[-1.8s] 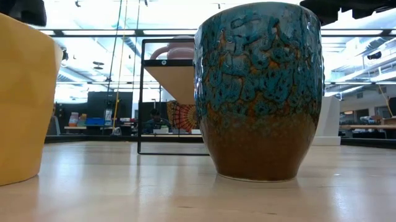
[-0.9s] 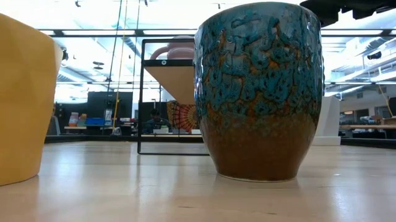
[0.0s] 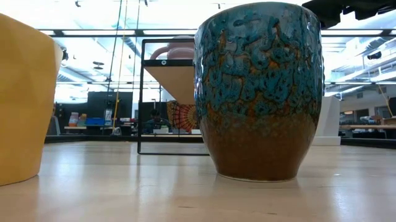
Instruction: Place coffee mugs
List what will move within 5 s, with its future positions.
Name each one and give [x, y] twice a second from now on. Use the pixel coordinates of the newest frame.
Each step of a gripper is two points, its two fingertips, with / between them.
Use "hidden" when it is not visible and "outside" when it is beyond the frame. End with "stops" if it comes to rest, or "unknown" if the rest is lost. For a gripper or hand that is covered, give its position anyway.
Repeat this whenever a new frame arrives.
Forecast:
yellow faceted mug: [17, 99] [17, 99] [17, 99] [17, 99] [18, 99] [24, 99] [28, 99] [31, 99] [39, 60] [80, 20] [123, 8]
robot's left gripper: outside outside outside outside outside outside outside outside outside [14, 6]/outside outside
robot's right gripper: outside/[299, 1] outside/[299, 0] outside/[300, 1] outside outside outside outside outside outside outside/[293, 0] [287, 4]/[281, 8]

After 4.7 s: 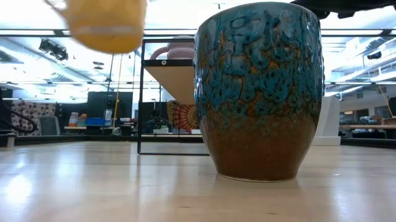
yellow faceted mug: [105, 7] [135, 9] [165, 11] [174, 19] [177, 29] [180, 35] stops
robot's left gripper: [64, 2]/outside outside [146, 4]/[144, 1] [154, 32]/[152, 30] [156, 38]/[154, 36] [159, 37]/[155, 34] [158, 27]/[152, 19] [136, 19]/[131, 12] [130, 35]/[125, 27] [124, 61]/[118, 55] [118, 65]/[113, 61]
robot's right gripper: outside/[286, 1] [289, 14]/[283, 19] [283, 22]/[280, 28] [279, 19]/[277, 27] [279, 15]/[277, 23] [280, 12]/[277, 21] [280, 13]/[277, 21] outside outside outside/[256, 1] [281, 11]/[267, 25]

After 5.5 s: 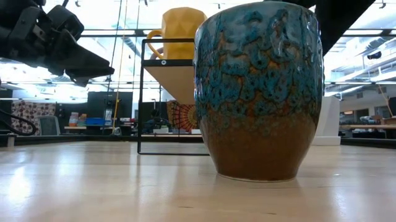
teal and brown glazed mug: [259, 90] [262, 90] [266, 90] [269, 91] [271, 88] [273, 77] [266, 76] [269, 66] [264, 24] [255, 1] hidden
robot's right gripper: [307, 56]/[286, 62] [343, 59]/[313, 70] [334, 62]/[313, 74] [334, 87]/[320, 95] [326, 89]/[322, 91] [321, 68]/[316, 71] [311, 69]/[306, 71] [316, 70]/[311, 73] [310, 14]/[306, 19] outside outside

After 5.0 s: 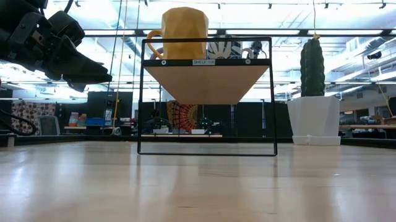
teal and brown glazed mug: hidden [243, 3] [247, 13] [243, 25] [244, 28] [240, 30] [238, 30] stops
robot's left gripper: [111, 76]/[107, 70] [111, 76]/[107, 70] [112, 77]/[107, 70] [112, 77]/[107, 70] [111, 78]/[107, 71] [111, 78]/[107, 71] [111, 78]/[107, 71] [111, 78]/[107, 71] [112, 50]/[107, 42] [102, 38]/[96, 30] [97, 30]/[92, 22]
robot's right gripper: outside outside [274, 9]/[273, 11] [265, 20]/[264, 22] [269, 30]/[268, 32] [264, 30]/[262, 34] [261, 16]/[258, 23] [265, 9]/[261, 19] outside outside/[289, 4] [298, 2]/[293, 14]

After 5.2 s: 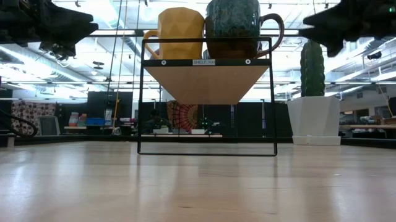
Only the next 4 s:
robot's right gripper: [299, 16]/[296, 26] [302, 31]/[299, 41] [302, 36]/[298, 42] stops

